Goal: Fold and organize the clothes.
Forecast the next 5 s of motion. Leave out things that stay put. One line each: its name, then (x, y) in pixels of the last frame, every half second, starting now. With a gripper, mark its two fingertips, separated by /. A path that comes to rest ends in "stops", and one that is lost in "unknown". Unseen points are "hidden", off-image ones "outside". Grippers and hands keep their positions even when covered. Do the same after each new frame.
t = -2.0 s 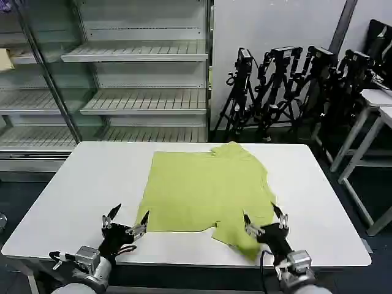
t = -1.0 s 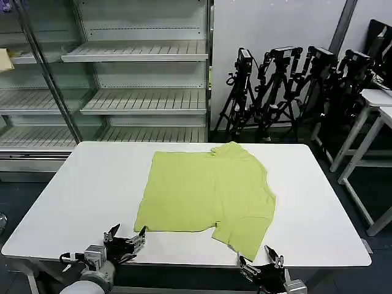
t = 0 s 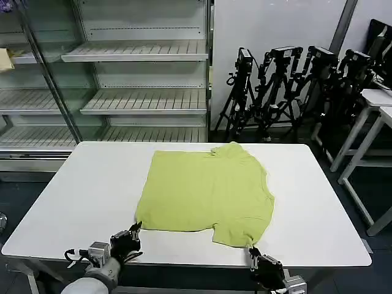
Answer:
lime green T-shirt: (209, 194) (209, 186) (208, 178) (207, 176) (207, 175) (207, 175) (207, 175) (207, 175) (206, 178) (206, 182) (203, 191)
robot's left gripper: (140, 221)/(140, 221) (145, 197)/(145, 197) (144, 182)/(145, 182) (148, 179)/(149, 179) (151, 177)/(151, 177) (149, 177)/(150, 177) (137, 175)/(156, 178) (133, 184)/(153, 188) (144, 194)/(145, 194) (144, 197)/(144, 197) (136, 209)/(137, 209)
robot's right gripper: (250, 240)/(250, 240) (249, 209)/(249, 209) (247, 187)/(247, 187) (248, 176)/(248, 176) (247, 174)/(247, 174) (247, 172)/(247, 172) (243, 177)/(262, 173) (252, 190)/(272, 187) (263, 196)/(263, 196) (264, 201)/(264, 201) (268, 215)/(268, 215)

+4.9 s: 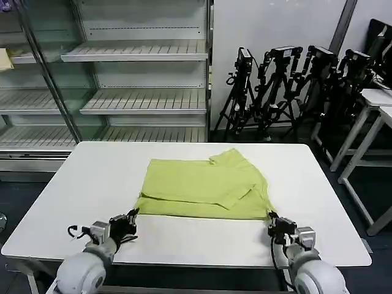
lime green T-shirt: (204, 187) (198, 206) (195, 214) stops
robot's left gripper: (139, 205)/(139, 206) (124, 225)/(124, 225) (105, 232)/(129, 237) (103, 203)/(127, 208) (120, 182)/(141, 186) (124, 173)/(143, 176) (124, 172)/(142, 175) (133, 175)/(134, 175) (138, 176)/(138, 176) (140, 175)/(140, 175) (138, 173)/(138, 173)
robot's right gripper: (269, 210)/(269, 210) (267, 231)/(267, 231) (258, 237)/(282, 232) (256, 200)/(279, 197) (236, 170)/(256, 167) (227, 163)/(245, 161) (224, 165)/(241, 163) (230, 165)/(230, 165) (229, 167)/(229, 167) (228, 168)/(228, 168) (232, 166)/(232, 166)

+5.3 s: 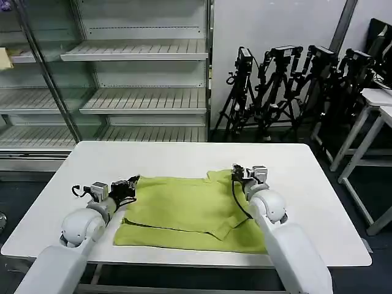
lime green T-shirt: (195, 213) (194, 216) (193, 218) (192, 220) (192, 223) (192, 224) (192, 225) (192, 225) (192, 225) (193, 225) (190, 225)
robot's left gripper: (138, 174)/(139, 174) (138, 178)/(138, 178) (131, 184)/(131, 185) (128, 188)/(128, 189) (131, 197)/(132, 197) (132, 200)/(133, 200) (131, 202)/(132, 202) (117, 200)/(138, 205) (117, 206)/(139, 206) (133, 214)/(133, 214) (134, 214)/(134, 214)
robot's right gripper: (235, 163)/(235, 163) (239, 164)/(239, 164) (242, 176)/(242, 176) (244, 185)/(244, 185) (246, 193)/(246, 193) (249, 197)/(249, 197) (250, 201)/(250, 201) (244, 204)/(266, 201) (249, 205)/(271, 202) stops

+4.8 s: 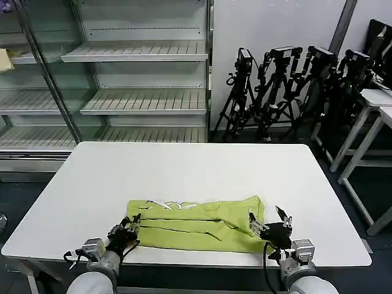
lime green T-shirt: (193, 225) (184, 224) (131, 217) (148, 219) (155, 220) (161, 221) (162, 222) stops
robot's left gripper: (134, 214)/(135, 214) (126, 210)/(126, 210) (75, 196)/(75, 196) (101, 186)/(102, 186) (149, 197)/(150, 198) (174, 203)/(174, 203) (171, 201)/(190, 207) (170, 190)/(193, 196) (133, 188)/(156, 191) (124, 205)/(146, 206) (138, 212)/(139, 212)

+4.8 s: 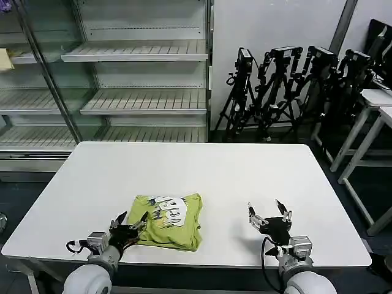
lime green T-shirt: (164, 222) (167, 222) (129, 213) (72, 203) (84, 209) (135, 212) (175, 205) (184, 208) stops
robot's left gripper: (135, 210)/(135, 210) (142, 214)/(142, 214) (131, 208)/(131, 208) (52, 185)/(52, 185) (62, 183)/(63, 184) (172, 205)/(172, 205) (183, 182)/(206, 186) (197, 174)/(220, 177) (141, 162)/(164, 165) (113, 164)/(137, 168) (109, 161)/(134, 167)
robot's right gripper: (251, 202)/(274, 199) (250, 202)/(273, 199) (248, 202)/(271, 199) (245, 201)/(268, 197) (249, 203)/(272, 200) (254, 200)/(277, 197) (265, 190)/(289, 187) (269, 175)/(292, 172) (254, 169)/(276, 165) (247, 169)/(268, 165) (244, 169)/(266, 165)

